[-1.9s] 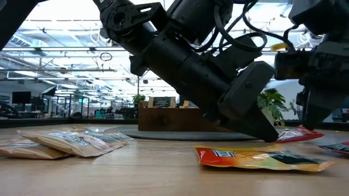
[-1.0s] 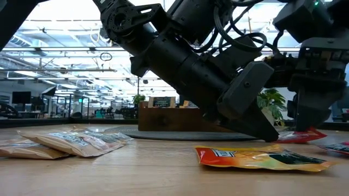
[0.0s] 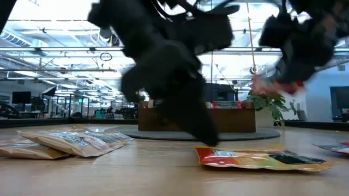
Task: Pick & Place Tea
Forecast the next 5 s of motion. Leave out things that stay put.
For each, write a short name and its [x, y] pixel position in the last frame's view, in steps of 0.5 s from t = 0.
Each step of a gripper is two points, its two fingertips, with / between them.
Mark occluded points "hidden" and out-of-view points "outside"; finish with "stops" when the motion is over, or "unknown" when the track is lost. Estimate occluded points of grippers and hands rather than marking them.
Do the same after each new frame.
red tea packet: [277, 84] [260, 92] [243, 100] [229, 107] [229, 112] [229, 113] stops
orange tea packet: [261, 158] [261, 158] [261, 158] [261, 158] [261, 158] [261, 158] [261, 158] [261, 158] [227, 143] [219, 136] [238, 142]
left gripper: [212, 146]/[217, 141] [195, 143]/[203, 136] [179, 140]/[188, 132] [166, 138]/[177, 128] [167, 137]/[178, 127] [167, 136]/[179, 124] [171, 133]/[184, 120] [176, 133]/[186, 121] [186, 129]/[194, 116] [195, 126]/[202, 115] [196, 125]/[203, 114]
right gripper: [281, 84]/[277, 81] [265, 90]/[261, 87] [249, 96]/[245, 93] [235, 101]/[232, 98] [236, 101]/[233, 98] [247, 91]/[243, 88] [263, 83]/[258, 77] [325, 139]/[317, 134] [263, 154]/[255, 149] [255, 141]/[250, 137] [252, 138]/[247, 134]

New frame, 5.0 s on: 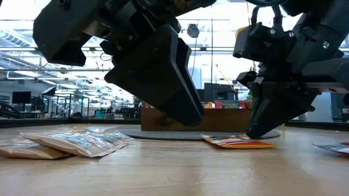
orange tea packet: [238, 142] [238, 142] [244, 141] [250, 139] [250, 139] [250, 139] [252, 139] [235, 114] [213, 83] [200, 87] [199, 101]
left gripper: [196, 125]/[203, 114] [232, 148]/[238, 142] [235, 148]/[241, 142] [238, 148]/[243, 142] [238, 147]/[243, 142] [238, 147]/[243, 142] [238, 147]/[243, 142] [200, 125]/[207, 117] [153, 97]/[161, 87] [124, 76]/[133, 65] [124, 70]/[131, 61]
right gripper: [252, 138]/[247, 134] [252, 111]/[247, 107] [252, 117]/[248, 113] [253, 123]/[249, 119] [253, 128]/[249, 123] [256, 130]/[250, 123] [249, 133]/[243, 127] [233, 109]/[229, 104] [217, 79]/[214, 75] [204, 81]/[202, 78] [203, 95]/[200, 92]

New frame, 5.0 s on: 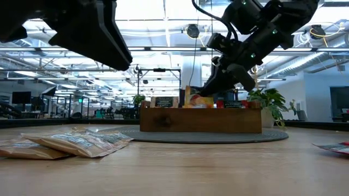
orange tea packet: [199, 101] [199, 104] [199, 113] stops
tan tea packet: [77, 143] [77, 143] [77, 143] [77, 143] [77, 143] [77, 143] [79, 143] [90, 144] [101, 144] [113, 144] [125, 138]
tan tea packet: [33, 149] [33, 149] [33, 149] [33, 149] [33, 149] [33, 149] [33, 149] [36, 149] [40, 148] [44, 147] [51, 146]
left gripper: [124, 70]/[131, 61] [125, 71]/[131, 62] [125, 71]/[131, 62] [112, 89]/[121, 80] [63, 104]/[78, 99] [37, 128]/[59, 121] [45, 137]/[64, 129] [57, 133]/[75, 125] [70, 127]/[86, 119] [83, 124]/[97, 117] [96, 152]/[107, 141]
right gripper: [203, 96]/[200, 93] [204, 99]/[202, 95] [203, 97]/[200, 92] [199, 70]/[196, 65] [173, 95]/[170, 91] [164, 98]/[161, 93] [165, 100]/[161, 95] [166, 105]/[162, 100] [167, 111]/[164, 106] [168, 116]/[165, 112] [170, 119]/[169, 114]

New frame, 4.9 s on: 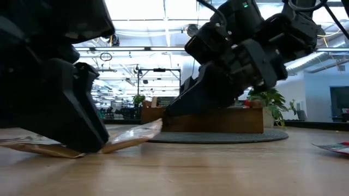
red tea packet: [233, 115] [233, 115] [233, 115] [229, 115] [226, 115] stops
orange tea packet: [199, 115] [199, 115] [198, 115] [195, 115] [192, 115] stops
tan tea packet: [124, 138] [126, 138] [126, 139] [129, 140] [137, 139] [146, 106] [156, 48] [157, 80] [157, 112] stops
tan tea packet: [50, 146] [52, 146] [53, 146] [59, 145] [70, 144] [52, 144] stops
wooden tea box: [202, 118] [202, 118] [202, 118] [198, 118] [194, 118] stops
round grey placemat: [194, 134] [194, 134] [193, 134] [188, 134] [184, 134] stops
left gripper: [95, 152]/[106, 141] [98, 152]/[109, 141] [100, 152]/[111, 140] [104, 151]/[114, 140] [108, 151]/[118, 140] [76, 131]/[93, 123] [81, 111]/[95, 103] [79, 111]/[95, 104] stops
right gripper: [168, 116]/[165, 111] [176, 128]/[181, 123] [167, 129]/[174, 132] [152, 127]/[166, 134] [153, 132]/[163, 137] [161, 93]/[165, 96] [167, 42]/[170, 46] [165, 73]/[167, 76] [162, 103]/[165, 106] [161, 104]/[159, 98] [178, 66]/[174, 61]

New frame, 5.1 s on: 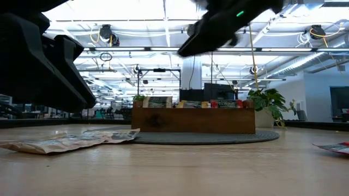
tan tea packet: [108, 136] [108, 136] [108, 136] [108, 136] [108, 136] [108, 136] [108, 136] [108, 136] [106, 138] [103, 137] [101, 136]
red tea packet: [347, 149] [347, 149] [347, 149] [343, 150] [312, 152] [280, 148] [276, 147] [260, 149] [248, 149] [249, 147] [250, 146]
left gripper: [78, 112]/[94, 105] [138, 111]/[151, 104] [198, 110]/[207, 103] [238, 105]/[246, 98] [243, 105]/[252, 95] [226, 130]/[234, 123] [228, 129]/[237, 122] [213, 140]/[218, 137] [218, 132]/[200, 143] [216, 125]/[194, 141] [214, 118]/[188, 140]
right gripper: [182, 56]/[178, 52] outside outside outside [336, 147]/[327, 143] [306, 133]/[297, 129] [307, 149]/[297, 144] [288, 151]/[277, 146] [292, 154]/[278, 148] stops

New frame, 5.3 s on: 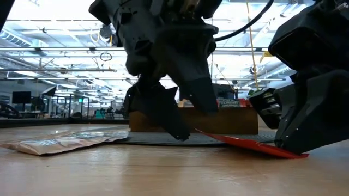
red tea packet: [251, 145] [247, 143] [246, 140] [254, 127] [237, 97] [225, 74] [230, 57] [233, 56] [234, 62] [232, 68] [232, 55]
left gripper: [213, 113]/[184, 139] [223, 118]/[194, 142] [224, 124]/[206, 138] [228, 112]/[222, 117] [214, 83]/[214, 80] [203, 62]/[207, 55] [207, 48]/[211, 42] [209, 47]/[214, 41] [211, 45]/[216, 38] [196, 19]/[203, 12] [161, 4]/[165, 1]
right gripper: [293, 154]/[278, 146] [287, 152]/[273, 145] [284, 151]/[270, 144] [292, 149]/[279, 143] [272, 77]/[277, 90] [252, 33]/[270, 63] [247, 38]/[266, 74] [242, 32]/[262, 67] [238, 40]/[253, 62] [237, 45]/[244, 50] [238, 40]/[242, 43]

